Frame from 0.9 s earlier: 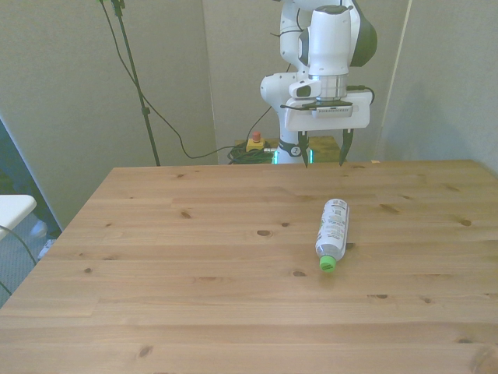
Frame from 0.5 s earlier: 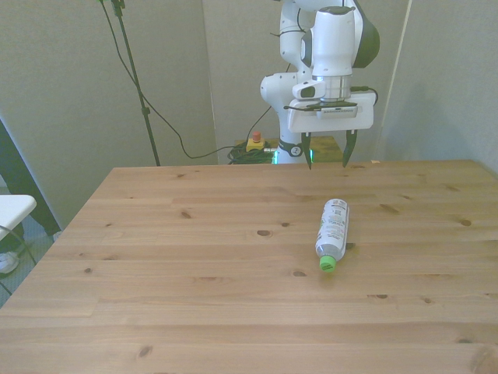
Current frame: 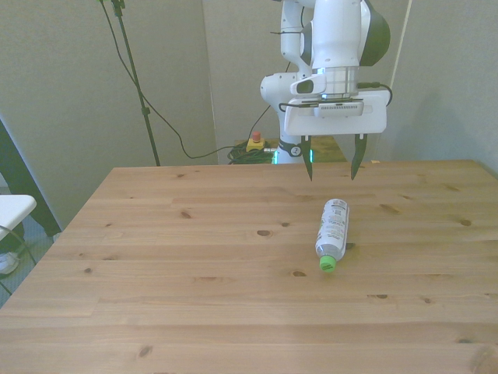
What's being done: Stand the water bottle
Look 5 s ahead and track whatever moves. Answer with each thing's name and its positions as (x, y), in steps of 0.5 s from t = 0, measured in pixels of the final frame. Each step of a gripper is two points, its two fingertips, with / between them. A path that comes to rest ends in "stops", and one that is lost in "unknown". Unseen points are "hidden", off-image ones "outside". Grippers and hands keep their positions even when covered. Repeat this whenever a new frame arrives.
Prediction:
water bottle with green cap: (333, 232) (333, 232) (333, 232) (333, 232) (333, 231) (332, 231) (316, 216) (296, 209) (267, 229) (259, 250) (257, 275)
robot gripper: (311, 181)/(352, 180) (313, 235)/(359, 238) (313, 264)/(360, 270) (313, 269)/(353, 275) (315, 269)/(345, 273) (317, 269)/(337, 272) (303, 227)/(324, 232) (283, 196)/(306, 202) (248, 208)/(271, 217) (236, 224)/(258, 234) (233, 246)/(254, 259)

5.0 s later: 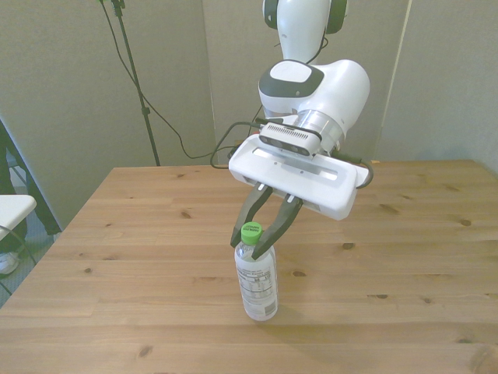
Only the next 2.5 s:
robot gripper: (233, 246)/(254, 259) (232, 255)/(254, 267) (223, 252)/(245, 264) (257, 235)/(286, 245) (290, 218)/(327, 225) (317, 205)/(360, 210)

